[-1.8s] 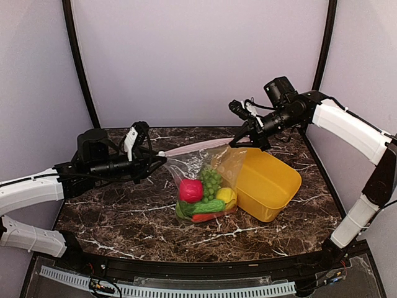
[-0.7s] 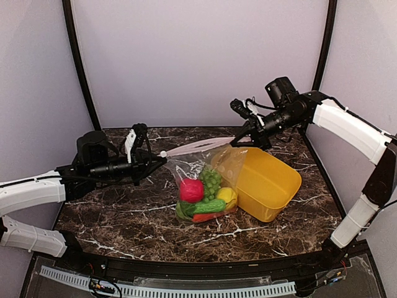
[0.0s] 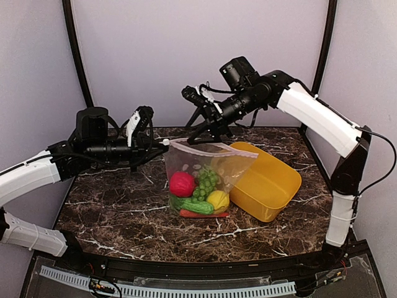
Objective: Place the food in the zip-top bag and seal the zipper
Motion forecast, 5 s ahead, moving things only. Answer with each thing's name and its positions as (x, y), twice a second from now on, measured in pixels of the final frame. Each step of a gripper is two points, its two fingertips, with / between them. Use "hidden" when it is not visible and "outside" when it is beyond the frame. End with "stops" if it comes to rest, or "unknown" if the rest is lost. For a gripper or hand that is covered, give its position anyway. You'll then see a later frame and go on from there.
clear zip-top bag of toy food: (205, 176) (205, 176) (205, 177) (205, 179) (204, 179) (203, 178) (203, 178) (196, 175) stops
robot's left gripper: (168, 148)/(168, 148) (167, 151)/(168, 151) (167, 152)/(168, 152) (167, 157)/(167, 158) (164, 152)/(164, 152) (162, 152)/(163, 153) (160, 154)/(160, 155) (151, 151)/(151, 152) stops
robot's right gripper: (189, 143)/(186, 131) (173, 149)/(171, 140) (166, 149)/(165, 146) (171, 155)/(171, 153) (202, 147)/(202, 145) (236, 147)/(236, 145) (248, 149)/(249, 148) (256, 154)/(257, 143) (251, 159)/(252, 147) (239, 153)/(238, 145) (236, 144)/(236, 144)

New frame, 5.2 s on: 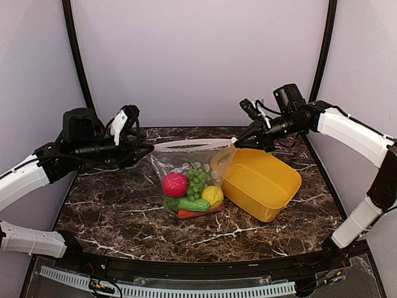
clear zip-top bag of toy food: (194, 174) (193, 174) (196, 174) (196, 175) (197, 175) (197, 176) (197, 176) (197, 176) (198, 176) (202, 178) (205, 177)
robot's left gripper: (147, 138)/(153, 148) (199, 94)/(210, 106) (227, 126)/(233, 135) (232, 136)/(235, 142) (235, 140)/(235, 141) (234, 140)/(235, 141) (235, 139)/(237, 143) (237, 141)/(238, 143) (235, 143)/(236, 144) (196, 156)/(197, 159) (164, 160)/(165, 162)
robot's right gripper: (236, 145)/(236, 144) (237, 143)/(236, 142) (238, 142)/(237, 141) (237, 142)/(237, 141) (237, 144)/(236, 139) (237, 145)/(237, 144) (237, 145)/(237, 144) (237, 145)/(237, 145) (239, 145)/(239, 145) (243, 146)/(242, 146) (246, 144)/(246, 144)

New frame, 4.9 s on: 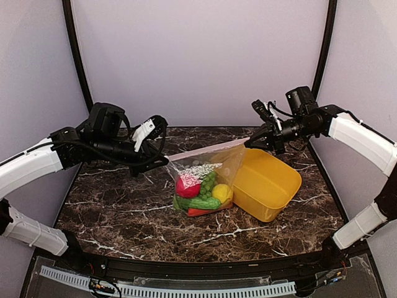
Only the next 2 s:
robot's left gripper: (165, 159)/(166, 161) (162, 160)/(163, 162) (159, 154)/(161, 156) (155, 142)/(166, 155) (127, 109)/(149, 125)
robot's right gripper: (246, 144)/(246, 144) (246, 145)/(246, 144) (244, 142)/(244, 142) (244, 136)/(243, 128) (267, 107)/(278, 95)

